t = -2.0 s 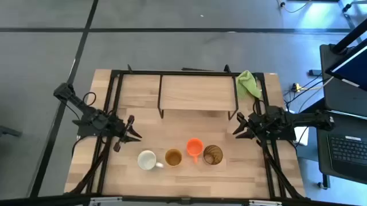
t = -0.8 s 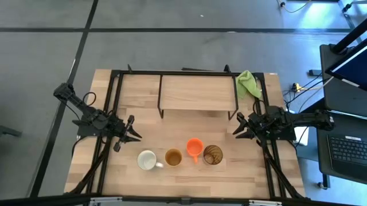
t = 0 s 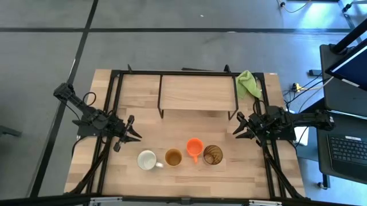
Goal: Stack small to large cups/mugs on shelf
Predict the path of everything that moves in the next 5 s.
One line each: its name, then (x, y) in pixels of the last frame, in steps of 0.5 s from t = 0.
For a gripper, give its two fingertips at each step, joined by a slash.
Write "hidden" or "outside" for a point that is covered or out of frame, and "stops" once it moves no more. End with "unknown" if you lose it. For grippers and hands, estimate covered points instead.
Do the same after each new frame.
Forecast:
robot's right gripper: (235, 138)/(233, 134) (233, 133)/(231, 129) (236, 97)/(236, 95) (239, 95)/(238, 93) (230, 105)/(233, 102) (226, 137)/(230, 133) (216, 143)/(226, 136) (218, 150)/(228, 145) (216, 156)/(226, 151) (222, 152)/(224, 151) (224, 143)/(224, 143)

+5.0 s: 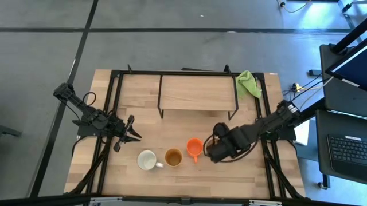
brown translucent tumbler: (214, 149) (213, 131) (212, 132) (215, 136) (214, 138) (209, 136) (205, 135) stops
wooden shelf with black legs: (198, 93) (198, 93) (198, 93) (198, 93) (198, 93) (198, 93) (198, 93) (198, 93) (198, 93) (198, 93) (206, 94)
robot's left gripper: (142, 139)/(141, 141) (142, 139)/(141, 141) (142, 139)/(141, 141) (142, 139)/(141, 141) (142, 139)/(141, 141) (142, 139)/(141, 141) (142, 139)/(141, 141) (142, 139)/(141, 141) (142, 124)/(141, 126) (152, 124)/(152, 127) (179, 126)/(179, 127)
robot's right gripper: (224, 143)/(224, 143) (219, 128)/(219, 128) (221, 129)/(221, 129) (224, 131)/(224, 131) (225, 131)/(225, 131) (229, 136)/(231, 136) (210, 125)/(215, 124) (196, 119)/(199, 118) (196, 119)/(199, 118) (201, 108)/(205, 106) (222, 92)/(227, 89)

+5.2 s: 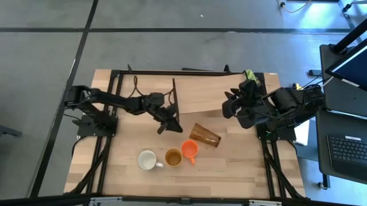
robot's left gripper: (183, 131)/(182, 132) (173, 107)/(173, 107) (160, 103)/(160, 103) (156, 104)/(156, 104) (156, 105)/(156, 105) stops
robot's right gripper: (225, 93)/(231, 90) (222, 100)/(225, 98) (192, 110)/(192, 110) (181, 112)/(181, 112) (175, 105)/(175, 105) (174, 99)/(174, 99) (181, 95)/(181, 95) (178, 104)/(178, 104) (174, 109)/(174, 109) (170, 105)/(171, 105) (168, 95)/(168, 94)

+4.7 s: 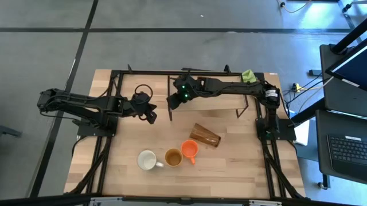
robot's left gripper: (156, 107)/(157, 107) (157, 107)/(157, 107) (159, 109)/(159, 109) (161, 114)/(161, 114) (160, 115)/(160, 115) stops
robot's right gripper: (170, 101)/(170, 101) (169, 92)/(170, 92) (206, 77)/(208, 76) (222, 68)/(222, 67) (227, 76)/(227, 76) (227, 79)/(228, 79) (226, 59)/(227, 58) (218, 62)/(219, 61) (219, 68)/(220, 67) (218, 69)/(220, 68) (213, 84)/(215, 83)

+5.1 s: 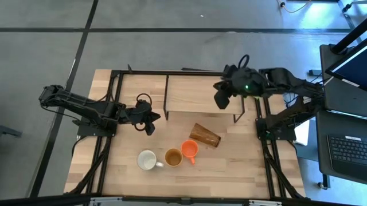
robot's left gripper: (160, 116)/(161, 117) (165, 116)/(165, 117) (169, 121)/(169, 121) (185, 131)/(185, 131) (190, 134)/(191, 135) (187, 127)/(189, 128) (195, 136)/(195, 137) (194, 136)/(195, 137) (186, 133)/(186, 133) (185, 131)/(185, 131) (188, 131)/(188, 131)
robot's right gripper: (213, 86)/(215, 85) (216, 95)/(218, 93) (220, 107)/(221, 106) (223, 113)/(225, 111) (234, 118)/(240, 108) (239, 122)/(245, 111) (245, 124)/(249, 113) (246, 132)/(249, 120) (237, 138)/(240, 135) (237, 144)/(237, 144) (236, 151)/(236, 151)

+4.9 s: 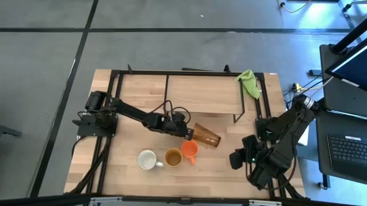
robot's left gripper: (188, 131)/(188, 131) (190, 130)/(190, 130) (193, 132)/(193, 132) (196, 131)/(196, 131) (196, 132)/(196, 132) (201, 131)/(201, 131) (208, 131)/(208, 131) (208, 132)/(208, 132) (210, 132)/(210, 132) (210, 132)/(210, 132) (199, 137)/(199, 139)
robot's right gripper: (236, 150)/(236, 150) (229, 151)/(229, 151) (228, 150)/(228, 150) (227, 145)/(227, 144) (224, 143)/(224, 143) (224, 142)/(225, 142) (216, 145)/(216, 145) (214, 147)/(215, 147) (207, 145)/(207, 145) (208, 151)/(209, 150) (209, 149)/(212, 145)

